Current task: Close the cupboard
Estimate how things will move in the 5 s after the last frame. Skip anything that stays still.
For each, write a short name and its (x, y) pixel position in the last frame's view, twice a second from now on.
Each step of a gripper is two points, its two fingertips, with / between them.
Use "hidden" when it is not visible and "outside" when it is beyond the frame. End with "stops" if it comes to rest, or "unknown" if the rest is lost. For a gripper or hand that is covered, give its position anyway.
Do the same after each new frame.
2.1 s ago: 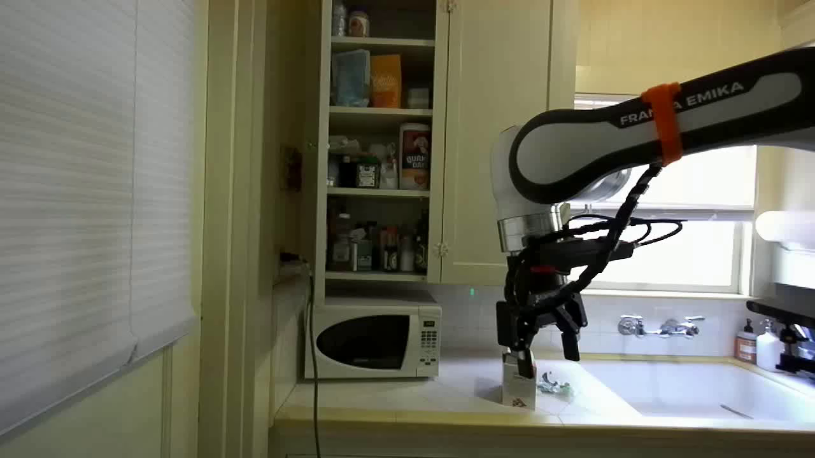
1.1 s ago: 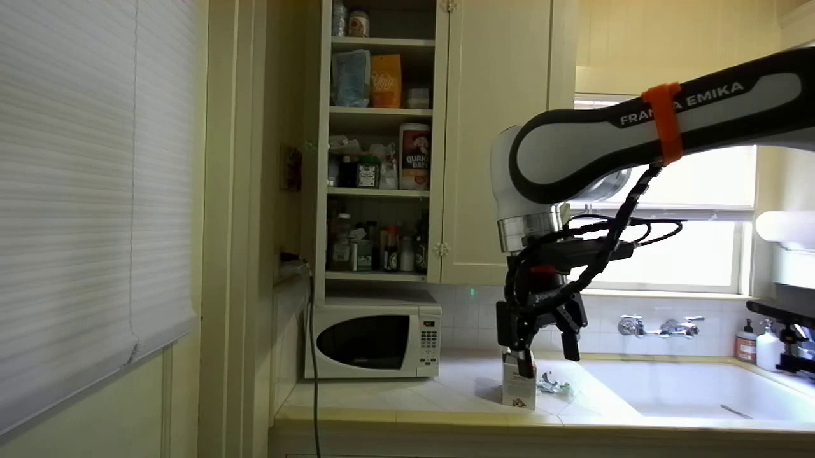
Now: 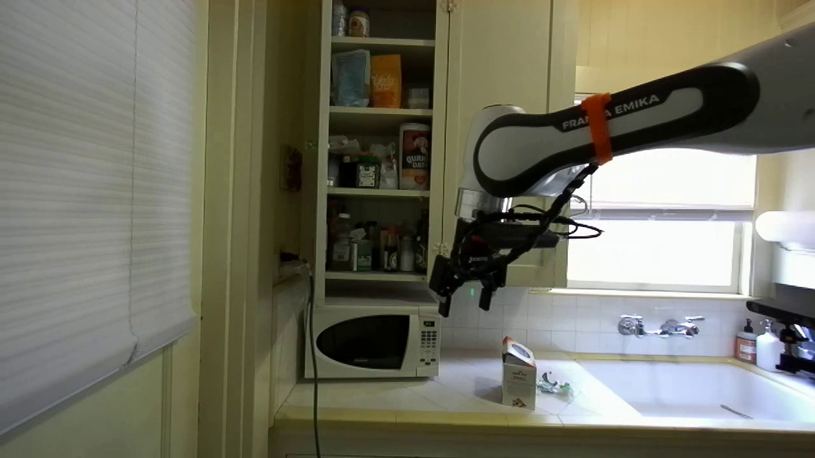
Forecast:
gripper: (484, 310)/(447, 316) (419, 277)/(384, 285) (413, 274)/(378, 282) (405, 260)/(371, 270) (344, 253)/(308, 263) (335, 231)/(298, 238) (339, 225)/(303, 234) (339, 224)/(303, 233) (339, 214)/(305, 226) (351, 200)/(318, 214) (368, 195)/(336, 208)

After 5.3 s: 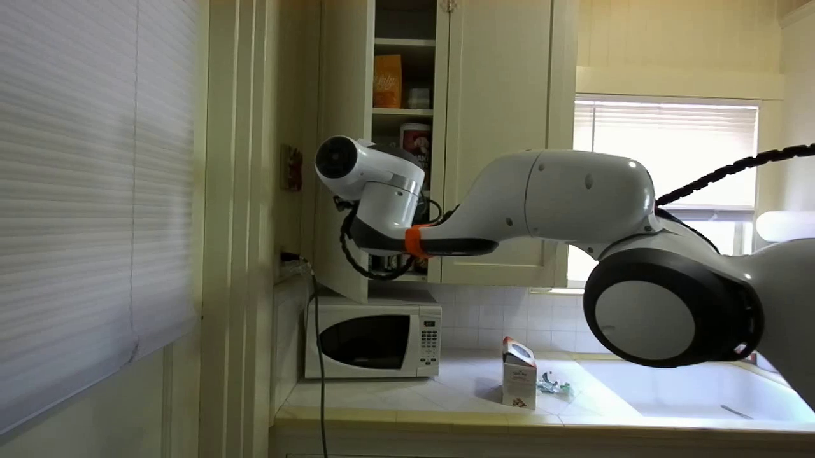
cream cupboard door: (345, 142) (358, 141) (372, 140) stops
gripper: (386, 193)/(355, 205) (430, 195)/(402, 207) (409, 205)/(379, 217) (387, 224)/(353, 232) (383, 225)/(349, 230) (381, 225)/(349, 231) (424, 224)/(394, 231) (428, 224)/(400, 235) (441, 224)/(417, 240) (455, 227)/(431, 240) (449, 228)/(422, 237)

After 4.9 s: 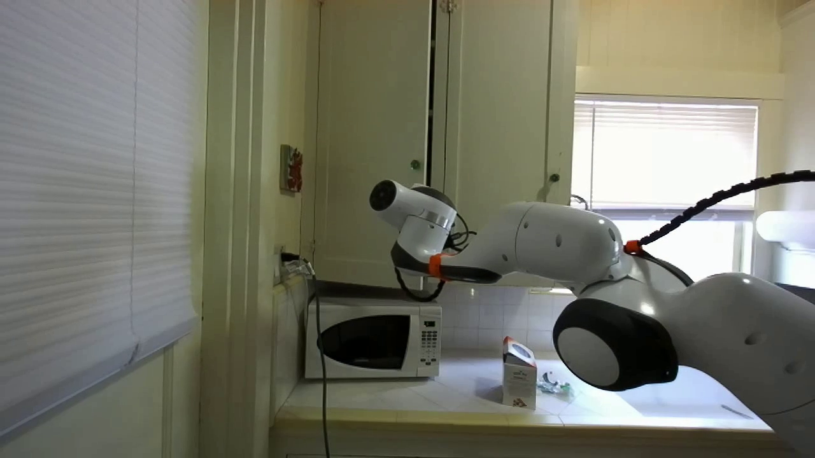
gripper: (448, 229)/(423, 240) (453, 234)/(425, 240) (452, 235)/(424, 239) (447, 242)/(420, 241) (461, 252)/(434, 250) (460, 252)/(433, 251) (449, 235)/(421, 235) (440, 237)/(414, 230) (440, 234)/(417, 220) (461, 235)/(437, 223) (470, 232)/(445, 225)

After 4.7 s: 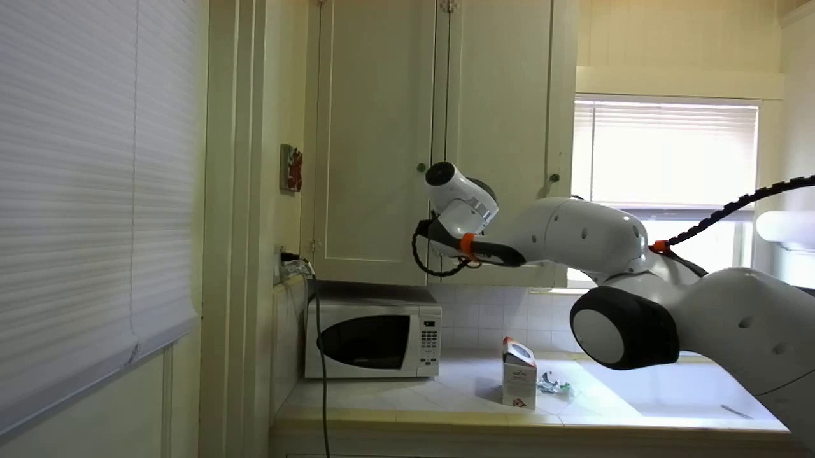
gripper: (472, 237)/(447, 227) (450, 228)/(424, 220) (439, 224)/(414, 214) (437, 224)/(412, 214) (434, 223)/(414, 216) (424, 224)/(419, 222) (426, 231)/(426, 231) (426, 232)/(426, 232) (419, 243)/(419, 243) (440, 254)/(440, 254) (450, 244)/(450, 244)

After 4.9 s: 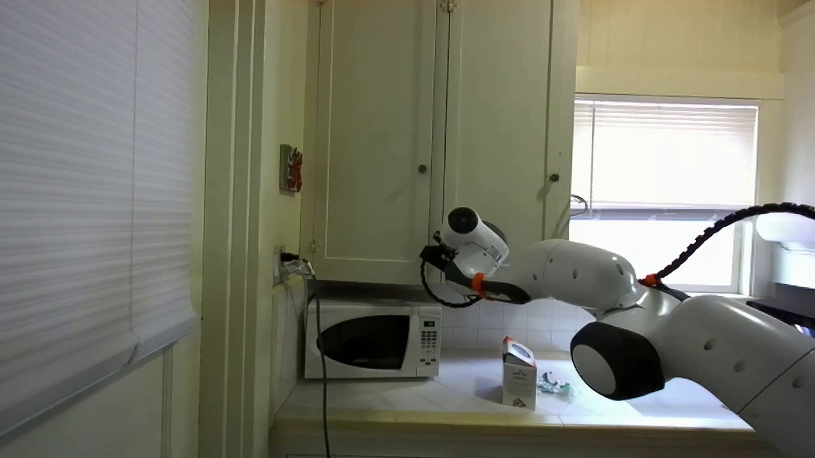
gripper: (450, 250)/(449, 250) (448, 220)/(448, 220) (445, 196)/(445, 196) (437, 202)/(437, 202) (431, 213)/(430, 213) (428, 228)/(428, 228) (424, 238)/(424, 238) (423, 239)/(423, 239) (423, 248)/(423, 248) (434, 258)/(434, 258) (442, 256)/(442, 255)

